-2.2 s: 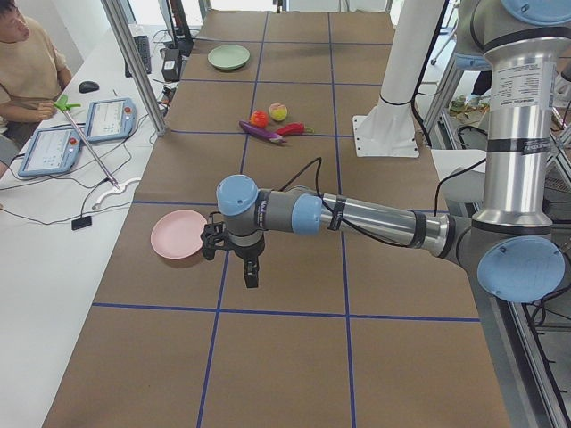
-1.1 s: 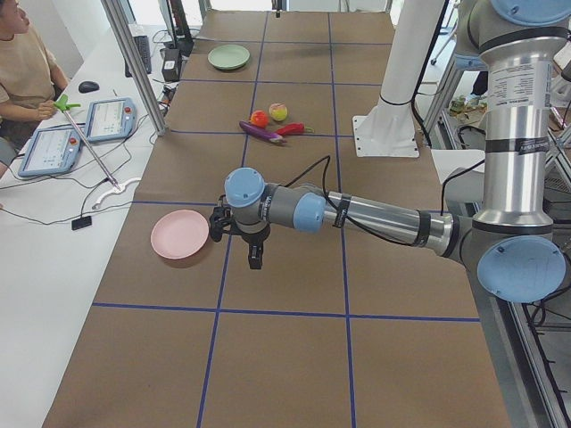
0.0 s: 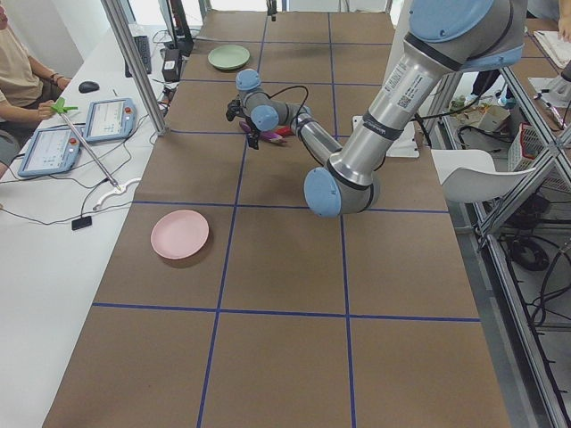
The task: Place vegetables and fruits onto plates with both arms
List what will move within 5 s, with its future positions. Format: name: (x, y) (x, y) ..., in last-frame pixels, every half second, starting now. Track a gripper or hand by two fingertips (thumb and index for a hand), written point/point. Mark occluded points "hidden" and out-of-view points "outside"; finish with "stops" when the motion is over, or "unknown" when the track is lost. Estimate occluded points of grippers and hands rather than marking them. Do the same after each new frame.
purple eggplant: (261, 134) (261, 134) (261, 134) (257, 132) (246, 130) (230, 138) (201, 171) (183, 196) (175, 213) (167, 229) (164, 235)
human hand on the right: (62, 85)/(70, 86) (62, 85)/(69, 86) (62, 85)/(69, 86) (62, 83)/(68, 86) (63, 80)/(68, 83) (66, 77)/(70, 80) (73, 71)/(76, 74) (86, 58)/(91, 60) (107, 36)/(113, 37) (128, 14)/(136, 13) (128, 5)/(137, 4)
robot's left gripper: (256, 148)/(263, 132) (254, 138)/(262, 123) (257, 137)/(265, 125) (260, 141)/(268, 130) (260, 139)/(265, 132) (237, 142)/(239, 136) (208, 181)/(207, 175) (180, 223)/(178, 217) (173, 232)/(171, 226) (172, 232)/(167, 216) (168, 226)/(162, 206)
robot's right gripper: (274, 22)/(270, 16) (274, 22)/(270, 18) (274, 23)/(270, 19) (274, 24)/(270, 19) (274, 24)/(270, 20) (270, 26)/(268, 21) (267, 43)/(268, 38) (273, 74)/(276, 67) (279, 91)/(282, 83) (278, 96)/(283, 87) (278, 101)/(283, 93)

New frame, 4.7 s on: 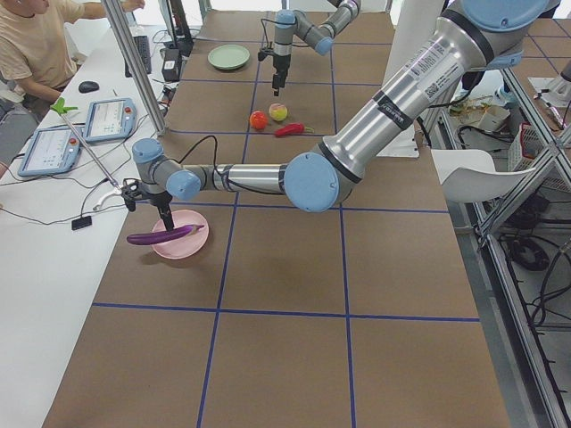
yellow peach: (278, 112) (278, 112) (278, 112) (278, 112) (278, 112) (278, 112) (269, 104) (258, 95) (249, 82) (240, 64) (231, 47)
human hand on the left: (61, 95)/(62, 101) outside outside outside (49, 31)/(53, 35) (49, 40)/(53, 47) (49, 48)/(54, 53) (48, 55)/(55, 58) (49, 63)/(56, 66) (51, 73)/(58, 77) (53, 83)/(60, 89)
human hand on the right: (136, 5)/(145, 4) (124, 4)/(132, 4) (112, 4)/(120, 3) (98, 6)/(104, 6) (62, 33)/(59, 41) (62, 51)/(58, 59) (65, 49)/(61, 58) (68, 47)/(64, 56) (69, 40)/(65, 48) (69, 27)/(63, 32) (68, 15)/(61, 17)
robot's left gripper: (170, 229)/(164, 210) (168, 225)/(162, 206) (168, 223)/(162, 203) (168, 221)/(162, 201) (168, 220)/(162, 200) (168, 219)/(162, 199) (168, 218)/(163, 198) (172, 200)/(167, 180) (212, 161)/(206, 143) (246, 129)/(238, 112) (277, 123)/(269, 109)
robot's right gripper: (277, 97)/(282, 89) (278, 104)/(282, 97) (277, 108)/(281, 100) (276, 110)/(280, 102) (276, 112)/(281, 104) (277, 113)/(281, 105) (276, 114)/(281, 107) (263, 102)/(268, 97) (238, 77)/(243, 71) (226, 57)/(232, 50) (227, 48)/(231, 40)

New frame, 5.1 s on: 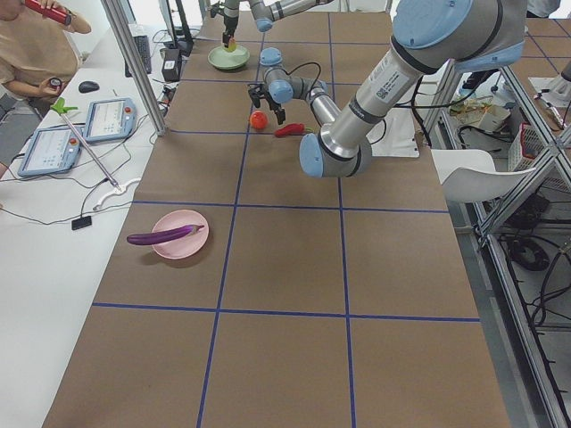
red chili pepper: (291, 129) (291, 129) (290, 129) (289, 129) (277, 128) (246, 136) (214, 168) (183, 201) (166, 221) stops
human hand on the left: (54, 84)/(60, 90) (54, 84)/(61, 89) (53, 84)/(60, 89) (53, 84)/(60, 90) (53, 85)/(60, 90) (53, 85)/(60, 90) (52, 85)/(59, 90) (52, 85)/(59, 90) (50, 77)/(56, 82) (45, 57)/(51, 63) (43, 44)/(48, 49)
human hand on the right: (68, 13)/(61, 15) (65, 8)/(59, 9) outside outside outside outside outside outside outside outside (66, 43)/(65, 55)
robot's left gripper: (279, 124)/(271, 110) (289, 126)/(283, 113) (296, 129)/(291, 116) (298, 131)/(294, 121) (288, 127)/(286, 123) (248, 136)/(247, 130) (204, 185)/(201, 180) (179, 213)/(176, 208) (174, 222)/(171, 215) (174, 221)/(168, 207) (174, 219)/(166, 201)
robot's right gripper: (227, 48)/(232, 39) (227, 48)/(232, 37) (226, 47)/(231, 38) (226, 47)/(231, 39) (226, 47)/(232, 40) (232, 58)/(239, 53) (242, 69)/(249, 65) (247, 75)/(255, 70) (249, 78)/(257, 73) (259, 93)/(266, 88) (260, 104)/(269, 100)

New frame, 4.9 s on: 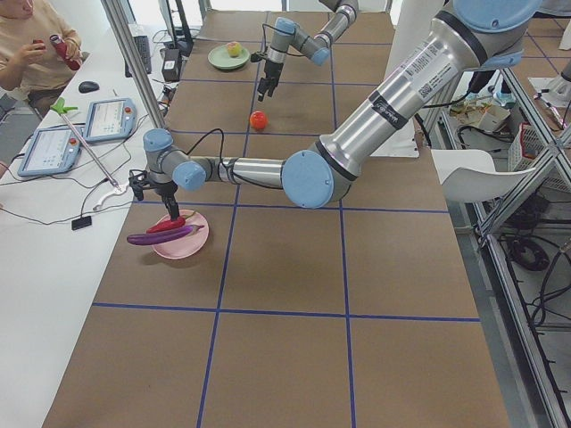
round red fruit: (258, 119) (258, 119) (258, 119) (257, 118) (248, 105) (240, 93) (232, 81) (230, 72) (227, 62) (226, 56) (226, 56)
human hand on the left: (41, 43)/(46, 48) (47, 47)/(53, 53) (53, 51)/(59, 58) (60, 55)/(65, 62) (66, 56)/(72, 62) (73, 57)/(79, 62) (78, 58)/(84, 63) (79, 61)/(85, 65) (81, 63)/(86, 68) (78, 69)/(82, 74) (65, 80)/(67, 86)
human hand on the right: (66, 42)/(65, 53) (67, 47)/(66, 58) (67, 51)/(67, 63) (70, 53)/(70, 64) (88, 35)/(92, 42) (106, 17)/(113, 20) (124, 4)/(134, 4) (139, 8)/(148, 9) (154, 12)/(163, 15) (157, 17)/(166, 21) (135, 24)/(143, 28)
robot's left gripper: (174, 220)/(166, 202) (174, 218)/(166, 201) (175, 218)/(167, 200) (177, 218)/(169, 200) (178, 218)/(170, 200) (178, 209)/(171, 191) (181, 206)/(175, 187) (182, 205)/(176, 186) (182, 204)/(176, 185) (187, 209)/(184, 189) (196, 243)/(202, 219)
robot's right gripper: (261, 102)/(269, 98) (259, 111)/(269, 107) (258, 116)/(268, 111) (255, 120)/(264, 116) (254, 122)/(263, 118) (245, 110)/(254, 107) (227, 78)/(234, 72) (221, 56)/(228, 50) (223, 55)/(230, 47) (225, 45)/(230, 37) (242, 23)/(245, 17)

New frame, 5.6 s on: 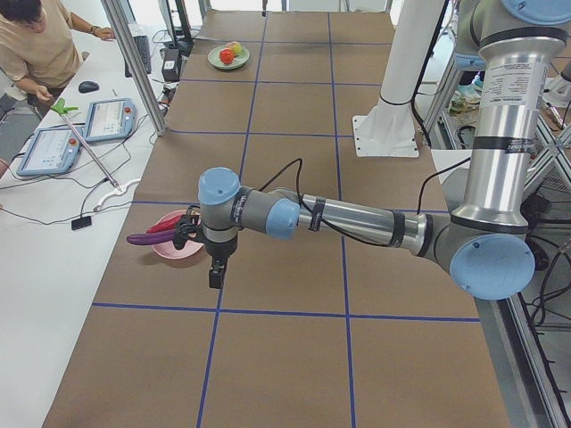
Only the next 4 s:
human hand on the left: (50, 93)/(49, 100) (61, 94)/(62, 100) (61, 94)/(63, 99) (61, 94)/(63, 99) (57, 100)/(60, 105) (53, 109)/(56, 113) stops
human hand on the right: (109, 31)/(116, 37) (106, 31)/(113, 35) (95, 44)/(101, 48) (83, 59)/(89, 62) (73, 72)/(76, 76) (63, 85)/(63, 90) (59, 90)/(57, 96) stops
robot's left gripper: (217, 285)/(225, 257) (243, 271)/(247, 243) (258, 283)/(260, 254) (255, 290)/(257, 260) (252, 292)/(253, 262) (258, 297)/(258, 266) (257, 292)/(257, 262) stops
robot's right gripper: (264, 17)/(265, 10) (269, 17)/(270, 10) (273, 10)/(273, 4) stops

